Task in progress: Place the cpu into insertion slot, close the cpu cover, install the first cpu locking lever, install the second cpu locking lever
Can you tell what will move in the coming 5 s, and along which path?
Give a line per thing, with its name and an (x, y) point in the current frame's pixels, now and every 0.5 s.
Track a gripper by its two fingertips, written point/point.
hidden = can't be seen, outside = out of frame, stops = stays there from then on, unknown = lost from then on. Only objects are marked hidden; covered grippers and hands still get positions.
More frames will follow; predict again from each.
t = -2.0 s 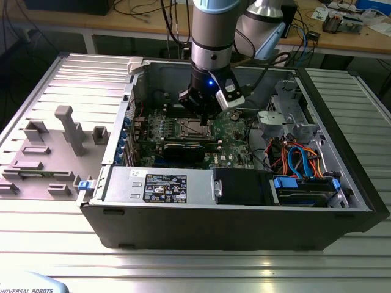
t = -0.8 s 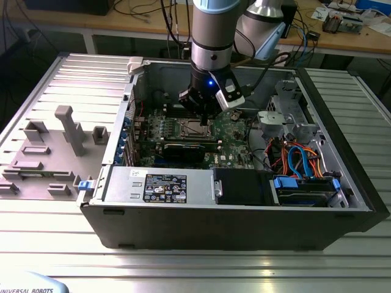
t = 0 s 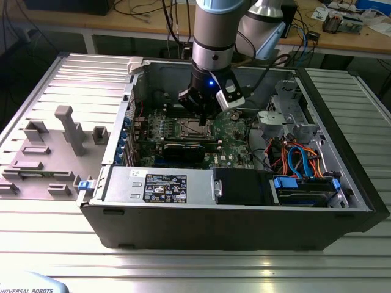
gripper: (203, 124)/(202, 124) (203, 126)/(202, 126) (203, 128)/(202, 128) (202, 127)/(202, 127) (202, 128)/(202, 128) (198, 129)/(198, 129) (193, 131)/(193, 131) (189, 133)/(189, 133) (188, 134)/(188, 134) (186, 135)/(186, 135) (184, 135)/(184, 135)

